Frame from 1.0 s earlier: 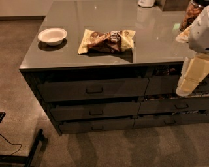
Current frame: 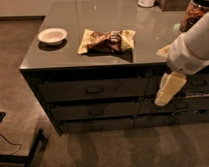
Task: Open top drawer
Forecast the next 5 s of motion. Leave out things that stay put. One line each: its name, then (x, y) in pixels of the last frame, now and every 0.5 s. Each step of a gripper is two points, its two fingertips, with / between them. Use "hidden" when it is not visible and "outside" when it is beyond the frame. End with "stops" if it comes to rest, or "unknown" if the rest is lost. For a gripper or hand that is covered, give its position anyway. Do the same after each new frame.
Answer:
robot gripper: (157, 54)/(159, 103) (141, 65)/(139, 111) (127, 76)/(124, 117) (126, 77)/(123, 118) (124, 79)/(121, 119) (122, 80)/(119, 117) (119, 79)/(117, 114) (116, 78)/(115, 112) (113, 77)/(114, 110) (111, 76)/(112, 108) (109, 77)/(111, 109)

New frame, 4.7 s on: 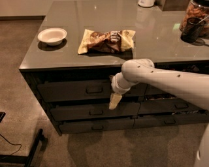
dark gray drawer: (93, 89) (93, 89) (93, 89) (93, 90) (93, 92) (93, 96) (93, 97) (93, 98) stops
robot gripper: (110, 77)/(111, 108) (109, 77)/(111, 109) (109, 77)/(111, 110) (109, 78)/(111, 110) (109, 82)/(111, 106) (109, 89)/(111, 104) (110, 88)/(111, 102) (110, 93)/(112, 107) (111, 91)/(115, 116) (112, 89)/(117, 125) (113, 92)/(118, 129)

